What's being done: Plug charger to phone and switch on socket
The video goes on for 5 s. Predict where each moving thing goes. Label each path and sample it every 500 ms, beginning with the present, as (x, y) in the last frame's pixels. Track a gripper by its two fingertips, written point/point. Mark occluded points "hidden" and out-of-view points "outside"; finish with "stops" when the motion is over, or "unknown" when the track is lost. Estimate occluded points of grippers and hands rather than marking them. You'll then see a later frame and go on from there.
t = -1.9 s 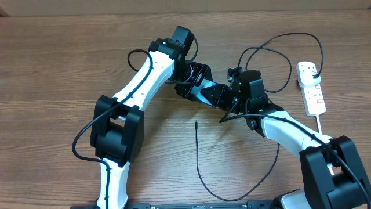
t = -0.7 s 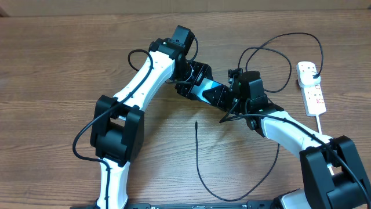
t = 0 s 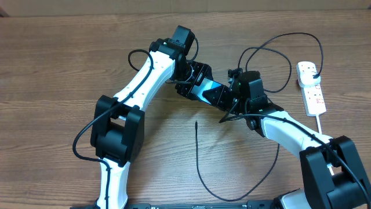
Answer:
Galaxy phone with blue screen: (209, 93) (209, 93) (212, 90) (214, 83) (206, 68) (203, 63) (197, 66) (200, 63) (203, 62) (204, 62) (206, 62)
robot's left gripper: (202, 98)/(211, 80) (200, 101)/(212, 78) (188, 103)/(204, 80) (170, 86)/(189, 62) (169, 77)/(186, 51) (172, 73)/(186, 45) (173, 71)/(186, 42) (177, 70)/(191, 41) (177, 65)/(190, 38) (182, 58)/(196, 34) (187, 60)/(201, 39)
robot's right gripper: (205, 95)/(206, 95) (206, 94)/(206, 94) (211, 93)/(211, 93) (215, 88)/(215, 88) (207, 71)/(207, 71) (205, 65)/(205, 65) (198, 69)/(198, 69) (198, 69)/(198, 69) (200, 63)/(200, 63) (200, 63)/(200, 63) (204, 61)/(204, 61)

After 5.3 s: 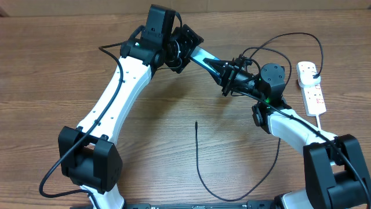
Galaxy phone with blue screen: (208, 62) (208, 61) (209, 60) (209, 59) (209, 59) (209, 58) (209, 57) (209, 56) (201, 54) (194, 52) (172, 48)
robot's left gripper: (188, 59)/(201, 39) (189, 58)/(200, 40) (190, 57)/(200, 39) (191, 57)/(200, 41) (193, 53)/(200, 41) (195, 50)/(199, 42) (197, 47)/(199, 43) (199, 44)/(200, 43) (198, 46)/(198, 45) (191, 44)/(192, 44) (162, 36)/(162, 35)
robot's right gripper: (205, 62)/(205, 62) (205, 62)/(205, 62) (206, 60)/(206, 60) (206, 59)/(206, 59) (207, 59)/(206, 59) (207, 58)/(207, 59) (207, 59)/(207, 59) (207, 58)/(207, 58) (208, 54)/(206, 61) (212, 45)/(202, 70) (210, 53)/(203, 79)

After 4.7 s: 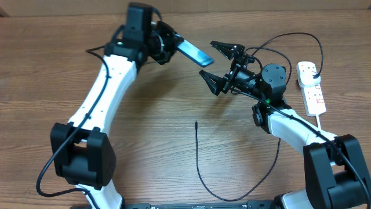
Galaxy phone with blue screen: (191, 51) (159, 46) (154, 51) (146, 49) stops
robot's left gripper: (179, 40)/(179, 40) (154, 34)/(154, 34) (152, 35)/(152, 35) (144, 34)/(144, 33) stops
robot's right gripper: (212, 45)/(201, 71) (212, 55)/(209, 79) (207, 71)/(213, 90) (202, 87)/(225, 98) (192, 109)/(219, 112) (191, 123)/(217, 124) (190, 128)/(214, 128) (197, 129)/(211, 130) (200, 131)/(205, 131) (200, 130)/(205, 130) (200, 128)/(205, 128)

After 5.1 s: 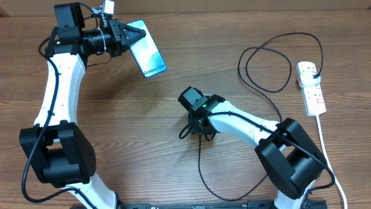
Galaxy phone with blue screen: (146, 49) (146, 49) (146, 49) (139, 44) (137, 36) (137, 29) (137, 23) (150, 21) stops
black charger cable plug: hidden hidden hidden (181, 100) (170, 83) (168, 73) (167, 63) (167, 58) (167, 56) stops
robot's left gripper: (144, 34)/(144, 33) (144, 34)/(144, 33) (143, 33)/(143, 33) (138, 28)/(138, 28) (137, 19)/(137, 19) (134, 7)/(134, 6) (135, 2)/(135, 2) (147, 1)/(147, 1) stops
robot's right gripper: (201, 128)/(204, 128) (202, 129)/(203, 129) (201, 128)/(202, 128) (180, 102)/(181, 102) (170, 87)/(170, 87) (168, 76)/(168, 76) (167, 66)/(167, 66) (167, 62)/(167, 62) (167, 60)/(167, 60) stops

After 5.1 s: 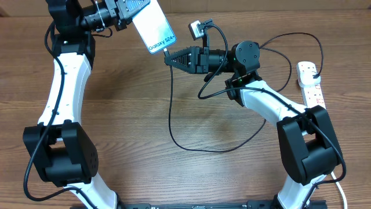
Galaxy phone with blue screen: (151, 21) (150, 20) (146, 18) (141, 17) (145, 18) (150, 20) (151, 22) (154, 23) stops
robot's left gripper: (149, 1)/(149, 1) (149, 1)/(149, 1) outside outside outside outside (148, 1)/(148, 0) (152, 1)/(152, 1) stops

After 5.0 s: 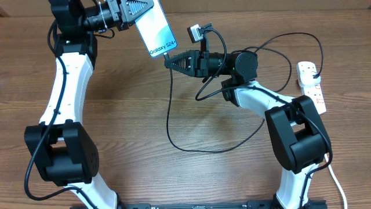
Galaxy phone with blue screen: (154, 26) (155, 27) (156, 28) (157, 31) (161, 34) (140, 32) (138, 31) (161, 53) (186, 81) (189, 93) (189, 93)
black charger cable plug: (167, 57) (167, 59) (167, 61) (167, 63) (170, 73) (152, 67) (151, 67) (169, 86) (189, 109) (191, 118) (191, 118)
robot's left gripper: (153, 4)/(153, 4) (155, 6)/(155, 5) (157, 7)/(157, 7) (158, 9)/(158, 9) (164, 15)/(164, 15) (142, 12)/(142, 12) (139, 13)/(139, 13) (166, 39)/(166, 38) (193, 74)/(193, 74) (192, 82)/(192, 82) (191, 82)/(192, 82)
robot's right gripper: (167, 61)/(167, 61) (167, 62)/(167, 62) (166, 64)/(166, 64) (166, 66)/(166, 66) (169, 61)/(165, 60) (177, 56)/(174, 59) (195, 66)/(201, 81) (210, 73)/(229, 84) (222, 69)/(245, 77) stops

